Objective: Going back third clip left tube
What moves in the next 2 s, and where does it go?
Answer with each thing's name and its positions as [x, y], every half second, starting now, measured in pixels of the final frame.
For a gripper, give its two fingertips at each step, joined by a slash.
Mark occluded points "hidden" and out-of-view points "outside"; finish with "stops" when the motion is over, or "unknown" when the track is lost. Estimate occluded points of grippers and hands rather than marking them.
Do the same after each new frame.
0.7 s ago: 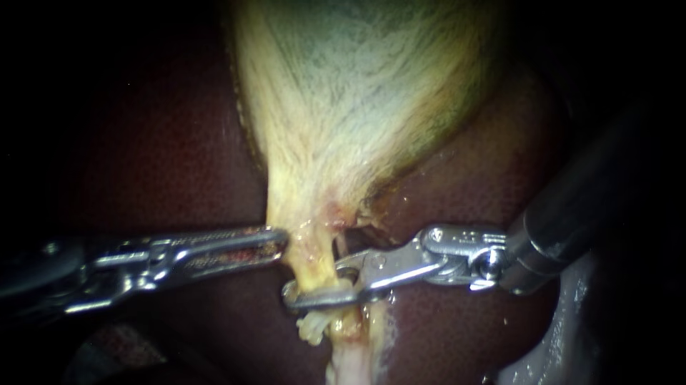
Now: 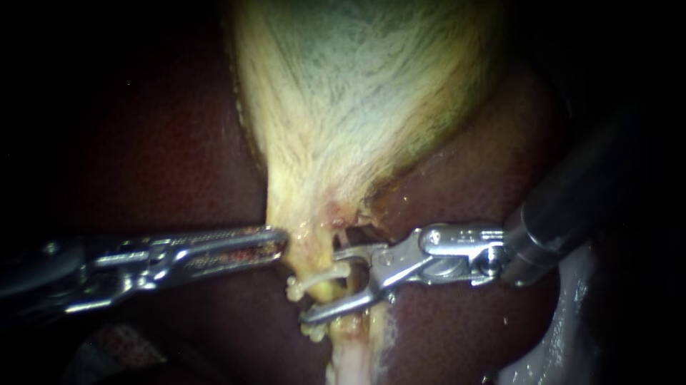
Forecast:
white surgical clip: [317, 280] [317, 281] [319, 280] [330, 273] [338, 272]
left gripper: [286, 234]/[284, 245] [285, 234]/[283, 245] [288, 233]/[286, 243] [307, 225]/[304, 236] [319, 224]/[316, 236]
right gripper: [303, 260]/[303, 319] [347, 238]/[352, 300] [386, 218]/[394, 282] [404, 206]/[409, 272] [403, 207]/[409, 274]

